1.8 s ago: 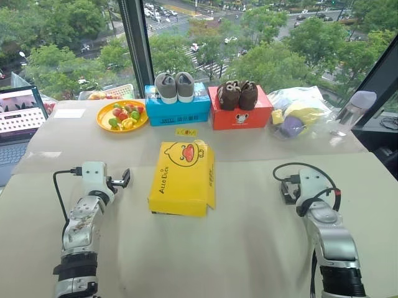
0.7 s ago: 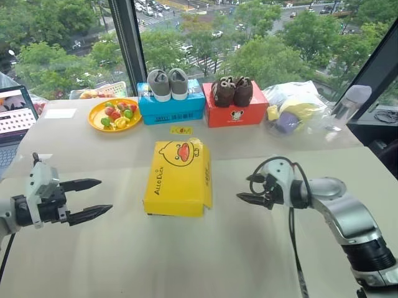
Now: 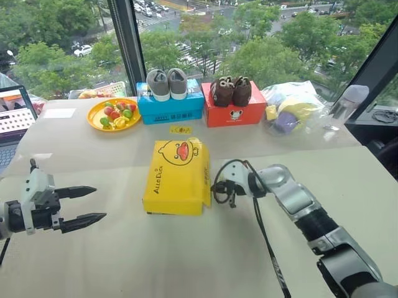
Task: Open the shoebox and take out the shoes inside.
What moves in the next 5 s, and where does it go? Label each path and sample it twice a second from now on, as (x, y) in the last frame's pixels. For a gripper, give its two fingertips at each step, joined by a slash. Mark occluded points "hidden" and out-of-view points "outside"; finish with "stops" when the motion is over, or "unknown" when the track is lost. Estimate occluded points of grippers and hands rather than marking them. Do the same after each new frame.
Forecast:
yellow duck shoebox: (178, 178) (162, 171) (141, 167) (129, 171) (137, 178) (137, 178) (141, 173) stops
green shoe with white sole: hidden hidden (163, 178) (163, 178) (163, 178) (163, 178) (166, 172) stops
green shoe with white sole: hidden hidden (148, 176) (148, 176) (148, 176) (148, 176) (152, 169) stops
left gripper: (97, 189)/(107, 214) (100, 188)/(110, 213) (78, 179)/(94, 206) (46, 174)/(67, 204) (72, 185)/(85, 216) (88, 185)/(101, 215) (90, 185)/(102, 214) (89, 184)/(101, 214) (94, 182)/(105, 211) (103, 181)/(114, 209) (106, 183)/(117, 211)
right gripper: (204, 194)/(206, 183) (166, 165)/(165, 155) (141, 155)/(137, 145) (137, 166)/(132, 158) (151, 165)/(149, 157) (152, 174)/(154, 161) (155, 175)/(155, 161) (161, 171)/(155, 158) (168, 168)/(162, 152) (169, 168)/(159, 148) (173, 175)/(157, 165)

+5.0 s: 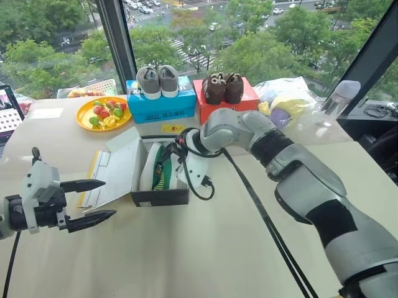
yellow duck shoebox: (142, 171) (142, 171) (142, 171) (142, 171) (142, 171) (142, 171) (142, 171) (139, 167) (141, 163) (147, 161) (152, 159)
green shoe with white sole: (167, 170) (169, 169) (168, 169) (168, 169) (167, 169) (169, 169) (171, 168) (155, 158) (169, 148) (211, 143) (248, 142)
green shoe with white sole: (153, 168) (153, 168) (153, 168) (153, 168) (153, 168) (153, 168) (153, 168) (149, 165) (150, 162) (156, 160) (162, 158)
left gripper: (106, 183)/(117, 211) (108, 181)/(118, 209) (109, 182)/(120, 210) (110, 183)/(121, 210) (111, 183)/(123, 210) (112, 181)/(123, 209) (115, 178)/(126, 205) (118, 176)/(129, 203) (121, 175)/(132, 202) (124, 173)/(135, 201) (126, 172)/(136, 199)
right gripper: (173, 175)/(157, 165) (175, 174)/(159, 168) (175, 175)/(159, 169) (175, 176)/(158, 171) (175, 177)/(159, 173) (178, 176)/(165, 171) (180, 174)/(171, 170) (165, 158)/(161, 154) (177, 149)/(176, 144) (213, 148)/(215, 143) (244, 152)/(248, 147)

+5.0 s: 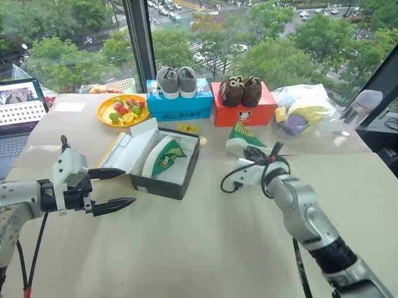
yellow duck shoebox: (152, 159) (147, 160) (143, 161) (135, 161) (127, 161) (121, 162) (120, 162) (123, 152) (150, 163) (171, 174) (174, 175)
green shoe with white sole: (248, 142) (245, 164) (244, 177) (240, 176) (236, 175) (235, 174) hidden (238, 173) (239, 175) stops
green shoe with white sole: (162, 158) (158, 159) (154, 160) (146, 160) (137, 160) (131, 160) (130, 161) (134, 155) (149, 162) (177, 171) (182, 173)
left gripper: (126, 172)/(136, 199) (125, 175)/(133, 205) (123, 176)/(130, 208) (117, 176)/(126, 207) (111, 176)/(122, 206) (110, 174)/(122, 204) (104, 177)/(118, 207) (100, 180)/(116, 211) (117, 171)/(130, 201) (128, 166)/(139, 196) (130, 166)/(140, 195)
right gripper: (244, 152)/(248, 147) (244, 174)/(252, 167) (234, 194)/(242, 178) (198, 176)/(198, 161) (162, 158)/(154, 143) (159, 146)/(149, 130) (142, 162)/(133, 149) (144, 163)/(135, 154) (156, 168)/(148, 161) (186, 175)/(178, 169) (189, 171)/(177, 160)

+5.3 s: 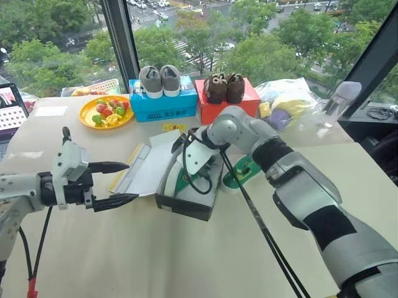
yellow duck shoebox: (173, 175) (173, 177) (175, 181) (177, 181) (179, 183) (180, 175) (185, 173) stops
green shoe with white sole: (241, 174) (241, 174) (243, 176) (243, 176) (245, 176) (248, 175) (251, 177) (256, 179) (263, 184) (266, 185) (260, 182)
green shoe with white sole: (182, 173) (182, 174) (185, 180) (188, 179) (188, 176) (222, 127) (271, 79) (291, 103) (298, 120) (288, 170) (286, 197)
left gripper: (130, 166)/(139, 195) (127, 169)/(137, 197) (126, 168)/(137, 197) (126, 166)/(136, 195) (127, 167)/(137, 196) (130, 167)/(139, 196) (133, 169)/(142, 197) (138, 172)/(147, 200) (141, 173)/(149, 202) (142, 176)/(149, 204) (144, 179)/(150, 206)
right gripper: (186, 168)/(172, 152) (185, 172)/(173, 158) (188, 174)/(182, 165) (190, 172)/(186, 166) (192, 167)/(187, 163) (225, 125)/(222, 120) (277, 90)/(277, 86) (296, 115)/(298, 111) (301, 133)/(303, 130) (293, 180)/(295, 177) (289, 207)/(292, 204)

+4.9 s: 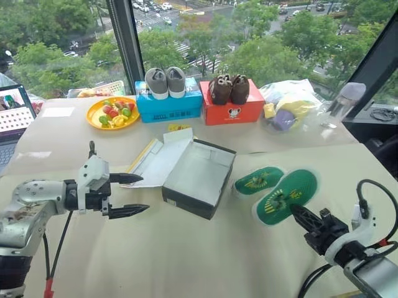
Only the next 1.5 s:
left gripper: (144, 179)/(150, 206) (144, 179)/(150, 207) (142, 179)/(150, 206) (116, 166)/(139, 178)
right gripper: (289, 207)/(292, 204) (290, 209)/(294, 205) (289, 214)/(295, 208) (258, 219)/(277, 211)

